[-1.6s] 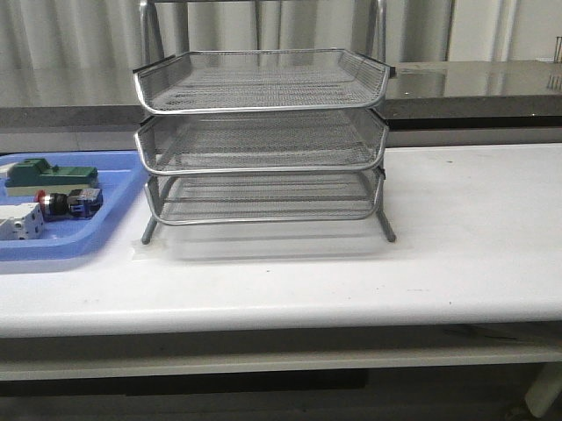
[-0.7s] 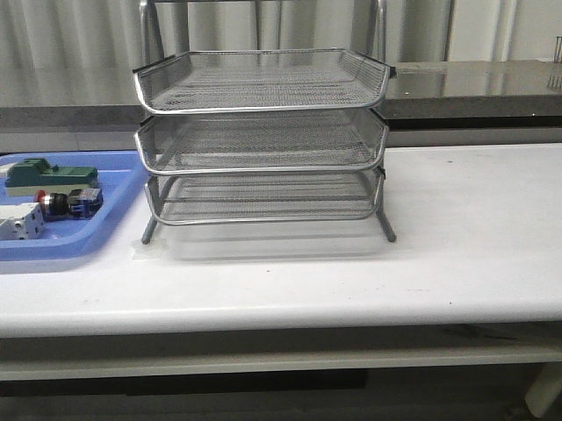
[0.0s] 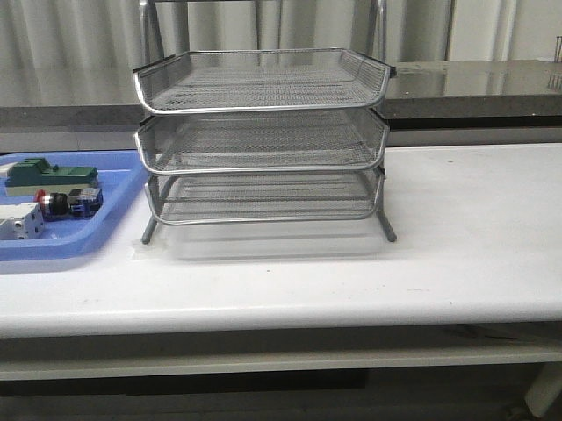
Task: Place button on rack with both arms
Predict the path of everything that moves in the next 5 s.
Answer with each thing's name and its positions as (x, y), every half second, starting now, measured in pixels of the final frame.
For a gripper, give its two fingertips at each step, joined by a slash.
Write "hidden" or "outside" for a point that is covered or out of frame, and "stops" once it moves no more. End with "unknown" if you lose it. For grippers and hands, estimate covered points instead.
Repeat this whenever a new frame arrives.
silver wire mesh tray: (262, 142) (262, 142) (262, 142) (262, 142) (262, 142) (261, 142) (260, 141) (258, 140) (257, 144) (255, 150) (253, 169)
robot's right gripper: outside outside (545, 151)/(557, 157) (448, 142)/(494, 171) (378, 137)/(416, 162) (344, 151)/(380, 174) (353, 144)/(375, 158) (358, 151)/(371, 159) (357, 154)/(370, 162) (362, 178)/(376, 186) (389, 207)/(406, 216)

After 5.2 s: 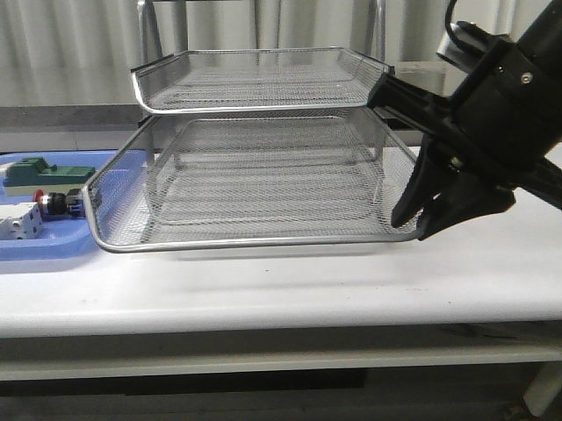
robot's right gripper: (406, 223)/(425, 233) (415, 232)/(439, 243) (430, 189)/(486, 208) outside outside outside stops

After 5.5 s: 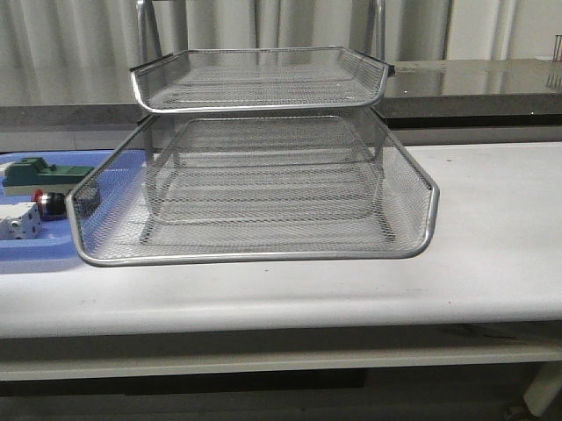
red push button switch: (69, 203) (69, 203) (69, 203) (69, 203) (69, 203) (69, 203) (60, 194) (37, 154) (18, 71) (59, 14) (168, 54)
robot's left gripper: outside outside/(7, 100) (44, 126)/(71, 156) (49, 151)/(75, 181) (57, 183)/(79, 213) (61, 195)/(83, 224) (62, 204)/(73, 220) (31, 158)/(43, 172) outside/(14, 80) (44, 1)/(64, 10) (182, 51)/(198, 62)

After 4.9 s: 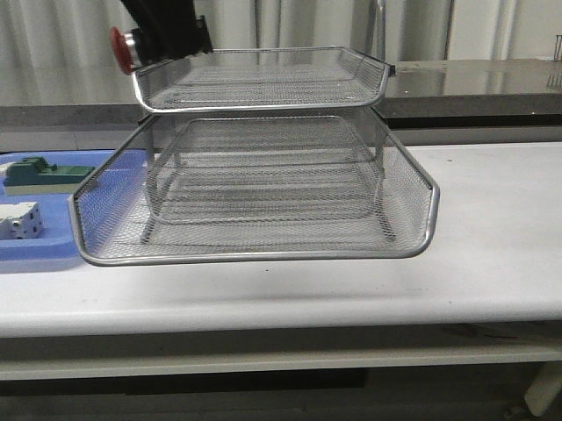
red push button switch: (162, 45) (192, 91) (222, 137) (253, 183) (255, 194) stops
robot's left gripper: (160, 42)/(177, 52) (236, 117)/(254, 127) (247, 160)/(265, 171) (254, 186)/(273, 198) (251, 184)/(278, 201) (247, 109)/(277, 123) outside outside outside outside outside

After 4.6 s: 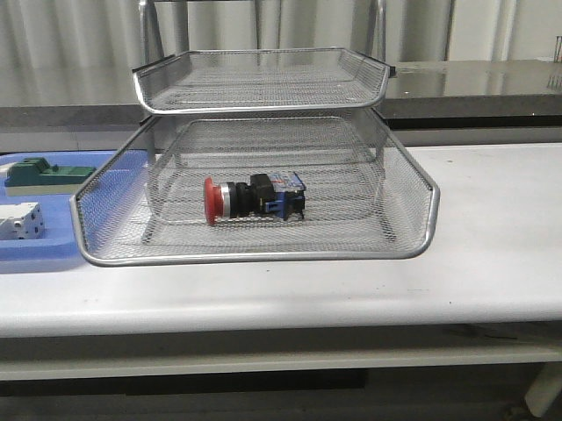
red push button switch: (255, 197) (255, 197) (255, 197) (255, 197) (255, 197) (255, 197) (255, 197) (256, 189) (260, 162) (262, 145) (262, 139)
silver wire mesh tray: (255, 187) (255, 187) (255, 187) (255, 187) (255, 187) (255, 187) (255, 187) (258, 180) (261, 161) (262, 148) (262, 142)
robot's right gripper: outside outside outside outside outside (449, 224)/(449, 224) (329, 307)/(329, 307) (273, 304)/(273, 304) (271, 253)/(271, 253) (297, 203)/(297, 203) (307, 184)/(307, 184)

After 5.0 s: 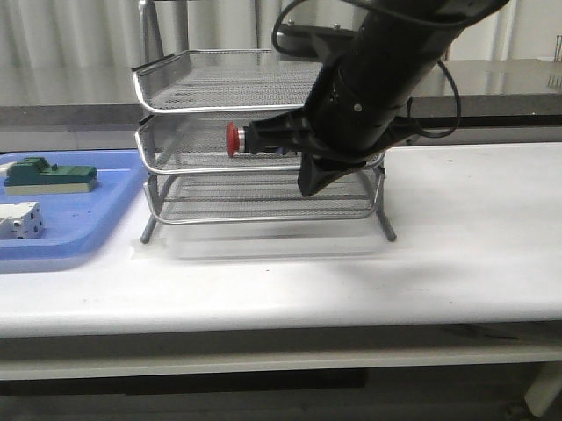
robot's right gripper: (307, 184)/(307, 184) (376, 90)/(376, 90) outside outside outside outside outside outside outside stops

